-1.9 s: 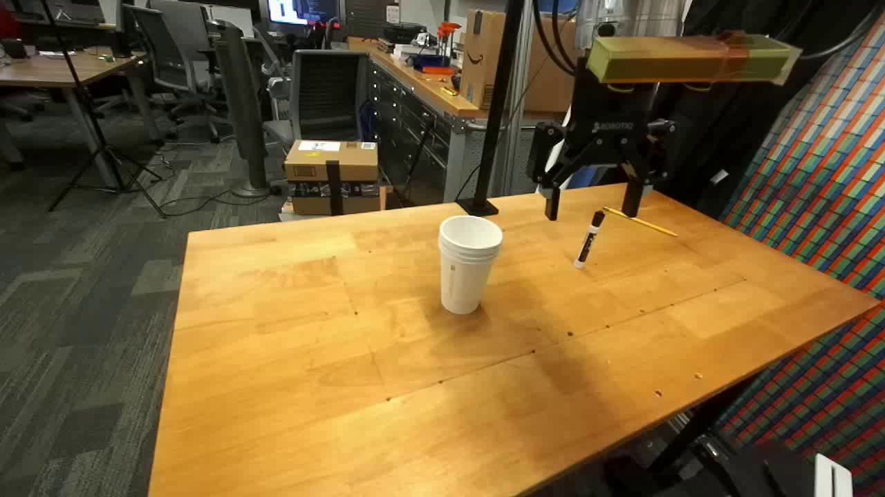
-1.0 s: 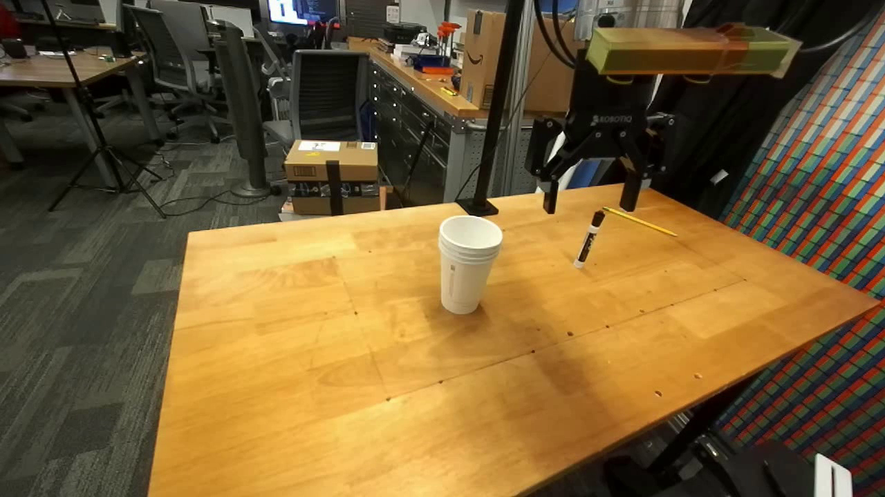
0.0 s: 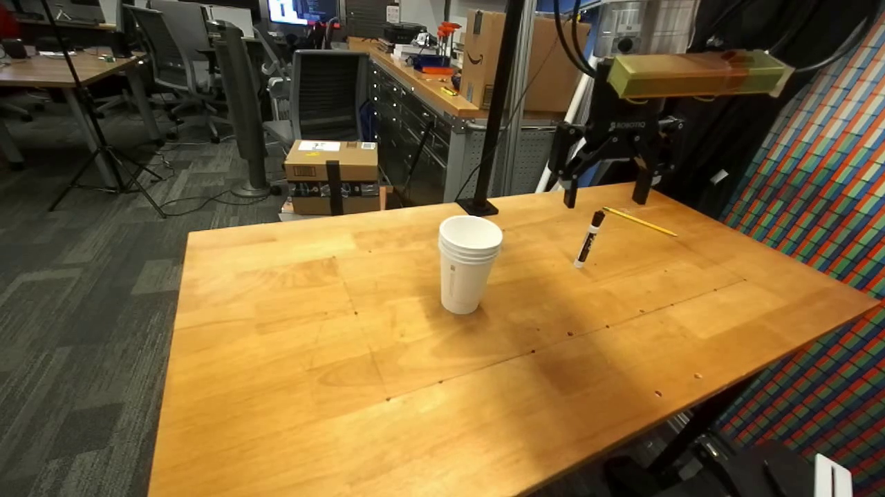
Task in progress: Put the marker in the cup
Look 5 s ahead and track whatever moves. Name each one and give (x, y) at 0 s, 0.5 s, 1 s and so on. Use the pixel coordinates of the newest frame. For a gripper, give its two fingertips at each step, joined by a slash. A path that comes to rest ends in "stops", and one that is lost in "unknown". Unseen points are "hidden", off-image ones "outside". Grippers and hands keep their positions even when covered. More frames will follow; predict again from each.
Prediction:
gripper: (637, 200)/(574, 205) (634, 190)/(578, 191) (635, 178)/(585, 183) (646, 180)/(601, 185) (632, 189)/(589, 194) (624, 195)/(582, 199) (621, 202)/(575, 206) (624, 213)/(578, 218) (623, 221)/(577, 224) stops

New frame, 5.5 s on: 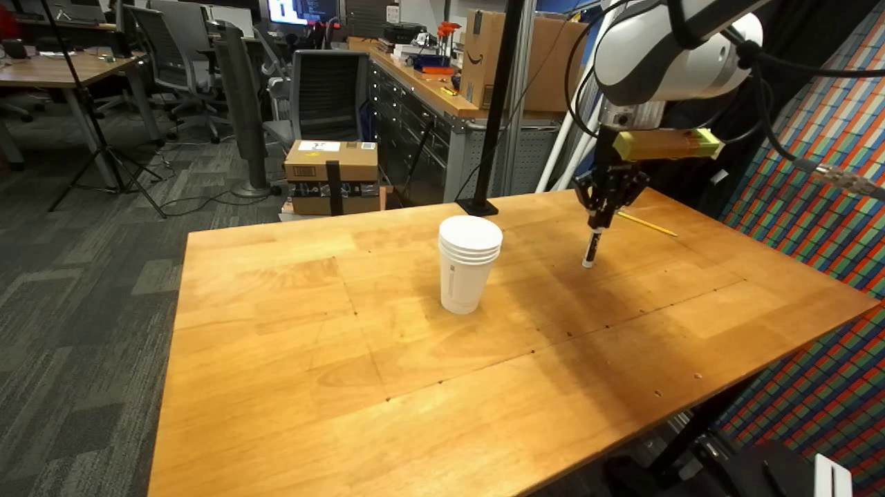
black and white marker: (595, 239) (593, 230) (591, 222) (573, 187) (547, 155) (512, 140) (494, 137) (492, 139) (484, 183) (475, 237) (469, 269)
gripper: (604, 226)/(596, 227) (603, 226)/(597, 226) (599, 210)/(593, 211) (587, 169)/(579, 170) (553, 131)/(544, 133) (518, 115)/(509, 116) (502, 112)/(493, 112) (502, 112)/(493, 112) (500, 129)/(479, 129) (518, 135)/(456, 135) (521, 131)/(452, 131)

